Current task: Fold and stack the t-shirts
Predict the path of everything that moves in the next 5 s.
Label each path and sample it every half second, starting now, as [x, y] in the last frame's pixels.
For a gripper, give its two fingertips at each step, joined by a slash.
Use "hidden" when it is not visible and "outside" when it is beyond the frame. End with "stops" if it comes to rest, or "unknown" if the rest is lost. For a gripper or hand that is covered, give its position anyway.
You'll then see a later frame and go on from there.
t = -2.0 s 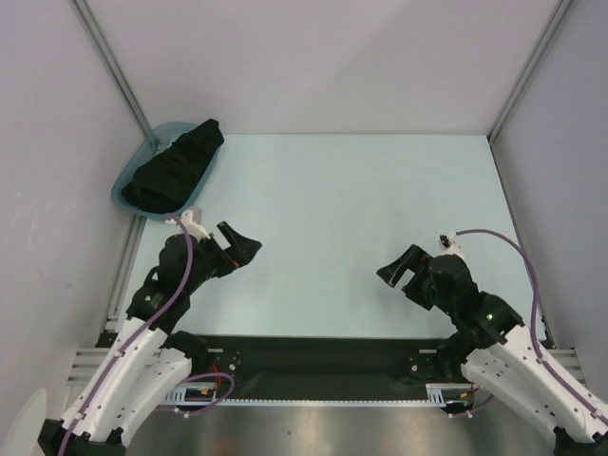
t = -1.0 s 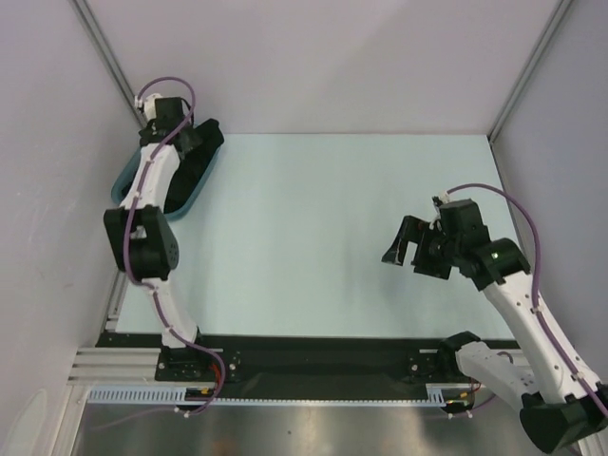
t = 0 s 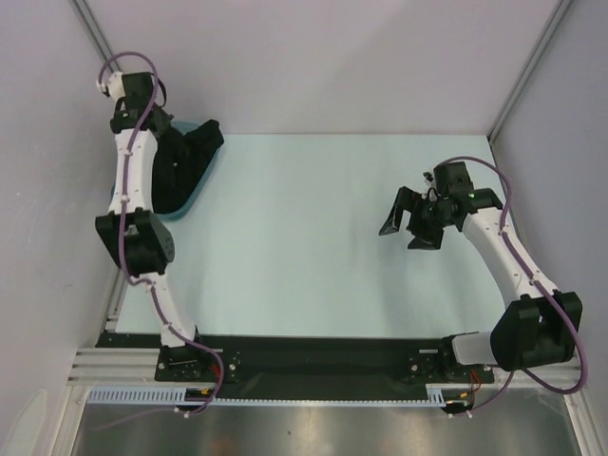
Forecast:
black t-shirt: [165, 162] [265, 200] [305, 264] [308, 269] [308, 269] [318, 261] [343, 250] [393, 239] [404, 238] stops
robot's left gripper: [162, 126]/[162, 126] [243, 183]/[244, 182] [224, 252]/[246, 244] [255, 283]/[272, 281] [258, 287]/[278, 287] [267, 284]/[286, 288] [260, 258]/[285, 262] [283, 259]/[312, 275] [357, 279]/[381, 308] [396, 291]/[398, 293] [355, 243]/[355, 243]
robot's right gripper: [381, 233]/[408, 245] [378, 232]/[406, 241] [349, 261]/[371, 264] [367, 284]/[382, 286] [376, 285]/[378, 286] [396, 220]/[396, 220] [424, 163]/[424, 163] [463, 121]/[463, 121] [459, 125]/[459, 125] [465, 133]/[465, 133] [504, 142]/[504, 142]

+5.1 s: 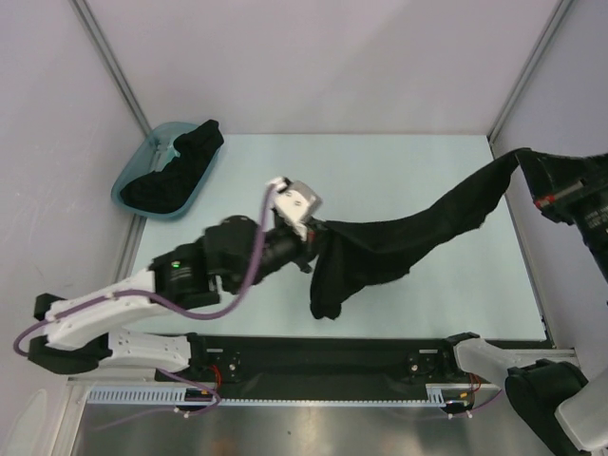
black t-shirt: [401, 237] [405, 250] [388, 252] [347, 249] [347, 249] [347, 249] [338, 243] [334, 244] [335, 241] stops
robot's left gripper: [337, 227]/[337, 227] [314, 229]/[314, 229] [293, 219]/[298, 220] [279, 206]/[304, 210] [325, 282]/[343, 292] [329, 285]/[329, 285] [231, 208]/[234, 208] [254, 239]/[279, 245] [305, 291]/[323, 302] [317, 294]/[337, 306] [322, 314]/[322, 314]
robot's right gripper: [523, 149]/[523, 149] outside [429, 102]/[430, 102] [391, 178]/[411, 184] [382, 290]/[405, 297] [378, 299]/[399, 307] [370, 308]/[389, 314] [375, 316]/[379, 316] [417, 222]/[433, 231] [407, 254]/[433, 265] [404, 266]/[429, 278]

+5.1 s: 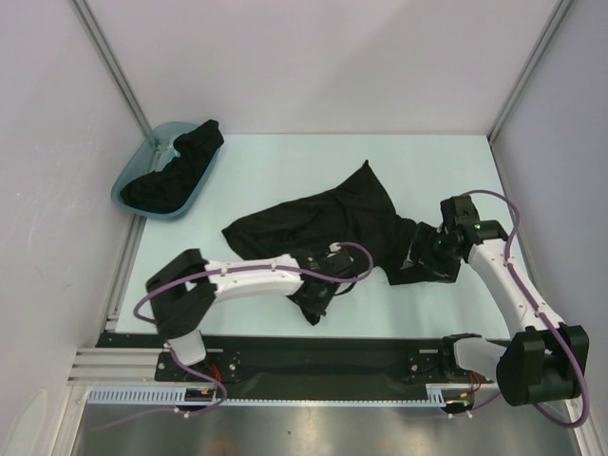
black t-shirt: [335, 237] [329, 245] [329, 245] [329, 245] [329, 244] [330, 240] [330, 239] [330, 239] [339, 230] [357, 205] [380, 188]
robot's left gripper: [314, 310]/[314, 310] [243, 307]/[275, 309] [257, 325]/[272, 324] [260, 324]/[274, 323] [266, 319]/[270, 319] [253, 300]/[253, 300] [253, 297]/[253, 297] [255, 295]/[255, 295] [253, 277]/[253, 277] [232, 213]/[232, 213] [203, 168]/[203, 168]
robot's right gripper: [403, 266]/[428, 279] [395, 270]/[419, 281] [387, 272]/[412, 281] [388, 273]/[413, 282] [390, 273]/[415, 282] [428, 266]/[445, 279] [434, 271]/[446, 281] [436, 273]/[441, 277] [444, 254]/[444, 254] [515, 138]/[515, 138] [576, 103]/[576, 103]

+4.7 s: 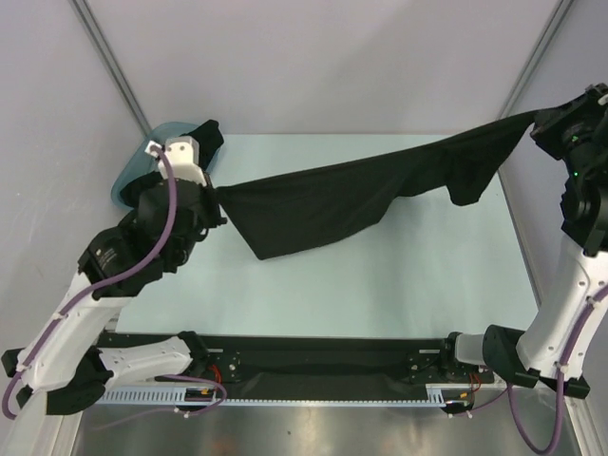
black t-shirt: [366, 190] [370, 199] [347, 224] [349, 217] [380, 238] [373, 245] [356, 228] stops
robot's left gripper: [216, 191]/[216, 191] [176, 151]/[176, 151] [122, 128]/[122, 128] [123, 146]/[123, 146] [163, 144]/[163, 144] [259, 146]/[259, 146] [272, 144]/[272, 144] [273, 141]/[273, 141] [274, 149]/[274, 149] [281, 158]/[281, 158] [276, 150]/[276, 150]
robot's right gripper: [544, 112]/[544, 112] outside [599, 132]/[599, 132] outside outside [465, 127]/[465, 127] [438, 126]/[438, 126] [435, 128]/[435, 128] [424, 148]/[424, 148] [440, 144]/[440, 144] [440, 144]/[440, 144]

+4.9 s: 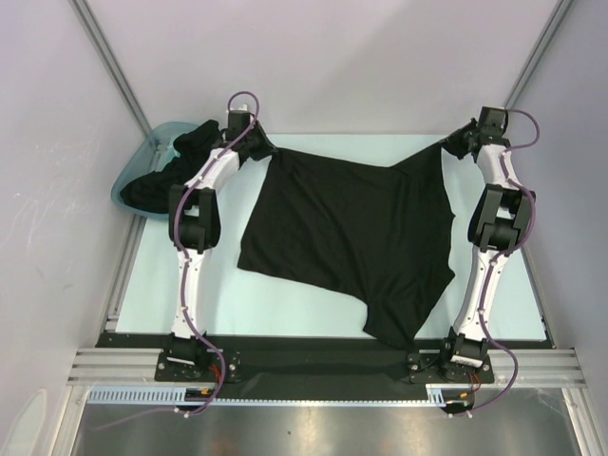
black t-shirt: [356, 232] [356, 233] [356, 237] [355, 240] [355, 244] [354, 247] stops
robot's left gripper: [276, 150]/[276, 150] [278, 156]/[278, 156] [269, 164]/[269, 164] [269, 172]/[269, 172] [268, 178]/[268, 178] [263, 181]/[263, 181] [259, 191]/[259, 191] [259, 199]/[259, 199] [243, 203]/[261, 199] [257, 163]/[268, 160] [262, 169]/[269, 167]
robot's right gripper: [441, 143]/[441, 143] [436, 160]/[436, 160] [445, 159]/[445, 159] [447, 169]/[447, 169] [444, 188]/[444, 188] [441, 198]/[441, 198] [435, 217]/[435, 217] [435, 224]/[435, 224] [427, 237]/[435, 252] [441, 199]/[446, 206] [445, 209]/[450, 215]

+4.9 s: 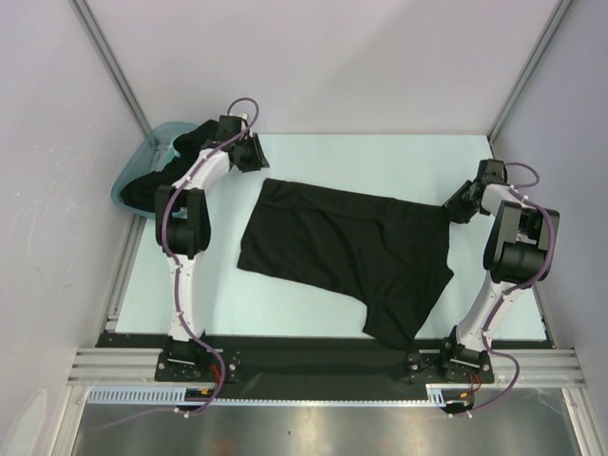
robot's left gripper: [261, 168]/[268, 166] [263, 170]/[269, 168] [263, 173]/[269, 171] [263, 173]/[269, 171] [262, 173]/[270, 171] [265, 179]/[271, 177] [263, 185]/[269, 183] [261, 186]/[271, 182] [265, 182]/[271, 180] [269, 181]/[271, 180] [268, 174]/[268, 174]

